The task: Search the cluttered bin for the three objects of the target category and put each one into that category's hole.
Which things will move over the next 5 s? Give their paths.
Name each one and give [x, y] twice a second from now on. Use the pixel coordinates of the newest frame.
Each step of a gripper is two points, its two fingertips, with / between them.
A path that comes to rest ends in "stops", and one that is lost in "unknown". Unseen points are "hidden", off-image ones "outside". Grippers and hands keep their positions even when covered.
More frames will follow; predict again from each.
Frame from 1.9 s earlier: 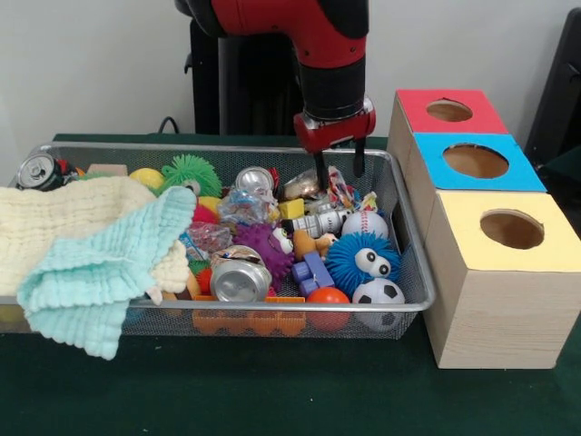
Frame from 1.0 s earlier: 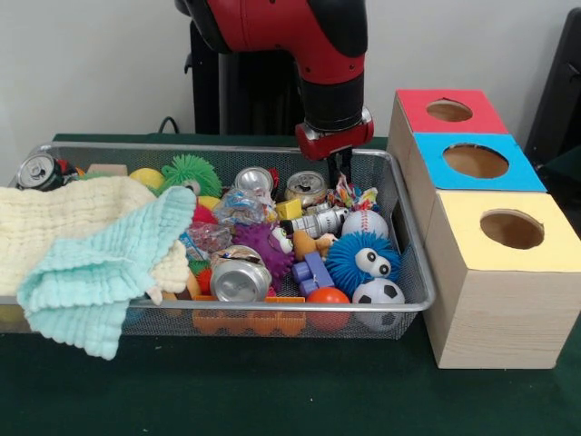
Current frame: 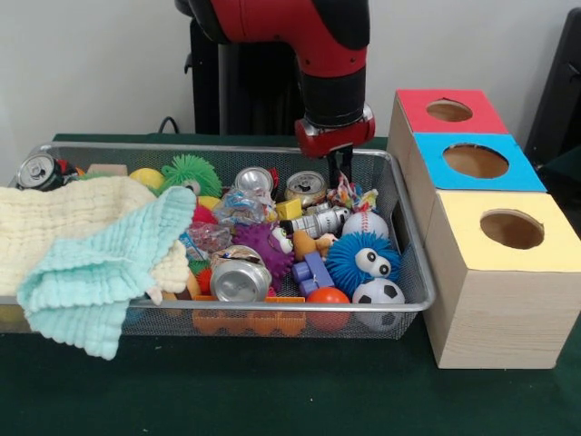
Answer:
crumpled multicolored paper: [351, 197] [360, 190] [373, 180] [384, 166] [389, 152] [395, 135] [407, 130] [430, 128] [460, 124] [484, 130] [502, 139]
gripper: [340, 187]/[340, 187] [348, 178]/[348, 178] [360, 162]/[360, 162] [380, 146]/[380, 146] [397, 129]/[397, 129] [411, 112]/[411, 112] [426, 107]/[426, 107] [437, 99]/[437, 99] [452, 87]/[452, 87] [476, 94]/[476, 94] [497, 107]/[497, 107]

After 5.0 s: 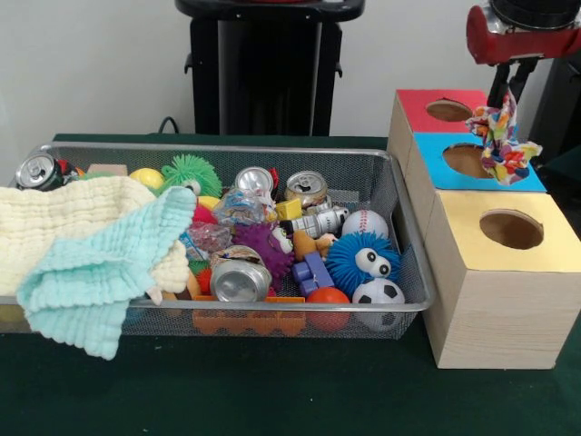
crumpled multicolored paper: [502, 139] [514, 148] [512, 160] [513, 168] [521, 180] [536, 210] [538, 218] [531, 214] [507, 209] [488, 208] [492, 205]
gripper: [497, 107]/[497, 107] [511, 116]/[511, 116] [510, 127]/[510, 127] [513, 141]/[513, 141] [528, 157]/[528, 157] [563, 193]/[563, 193] [564, 206]/[564, 206] [557, 197]/[557, 197] [509, 186]/[509, 186] [475, 188]/[475, 188] [492, 189]/[451, 186]

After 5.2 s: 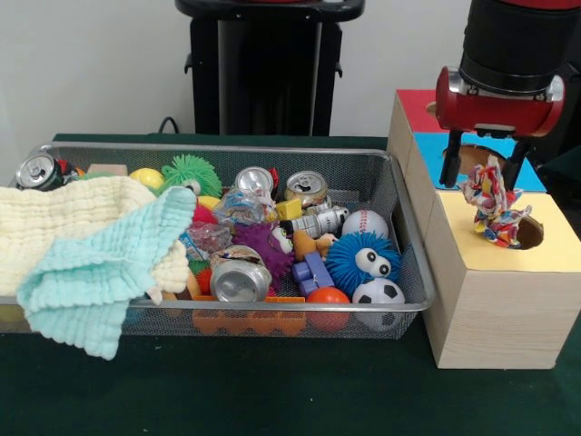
crumpled multicolored paper: [494, 204] [498, 201] [503, 220] [507, 239] stops
gripper: [491, 189]/[451, 186] [494, 176]/[453, 173] [527, 63]/[484, 61] [554, 2]/[507, 2] [552, 7]/[504, 7] [551, 25]/[502, 25] [556, 70]/[505, 69] [549, 123]/[500, 121] [517, 180]/[484, 178] [481, 208]/[481, 208] [465, 213]/[465, 213]

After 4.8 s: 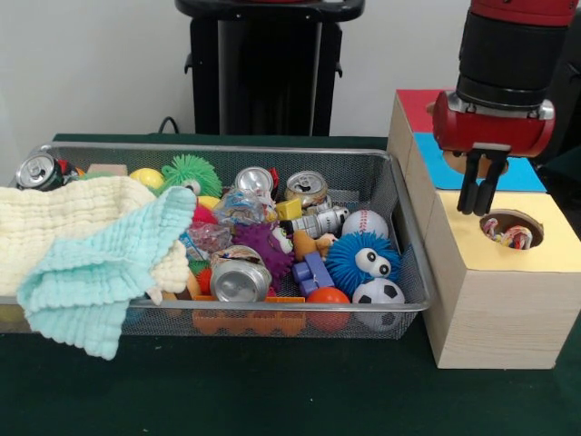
gripper: [470, 212]/[470, 212] [458, 213]/[458, 213] [461, 212]/[461, 212] [484, 206]/[484, 206] [496, 204]/[496, 204] [496, 205]/[496, 205] [497, 207]/[497, 207] stops

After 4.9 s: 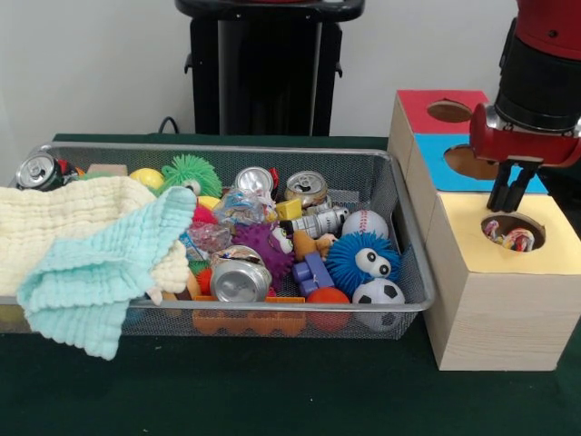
gripper: [498, 211]/[498, 211] [498, 211]/[498, 211] [498, 211]/[498, 211] [503, 213]/[503, 213] [530, 221]/[530, 221] [532, 246]/[532, 246] [534, 265]/[534, 265] [533, 265]/[533, 265] [523, 260]/[523, 260] [504, 253]/[504, 253] [505, 254]/[505, 254]

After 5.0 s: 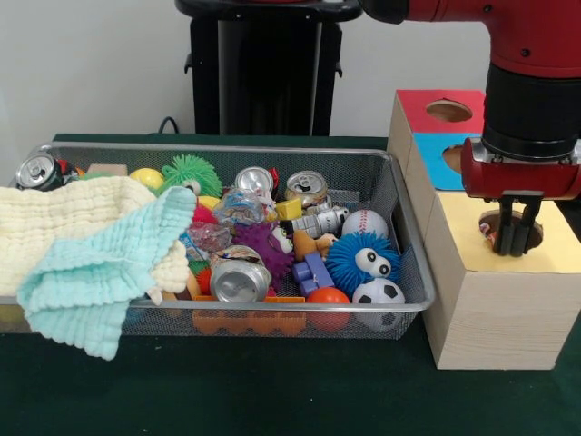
gripper: [505, 254]/[505, 254] [505, 251]/[505, 251] [491, 236]/[491, 236] [489, 245]/[489, 245] [488, 274]/[488, 274] [489, 274]/[489, 274] [491, 264]/[491, 264] [500, 226]/[500, 226] [521, 139]/[521, 139] [545, 64]/[545, 64] [521, 63]/[521, 63]

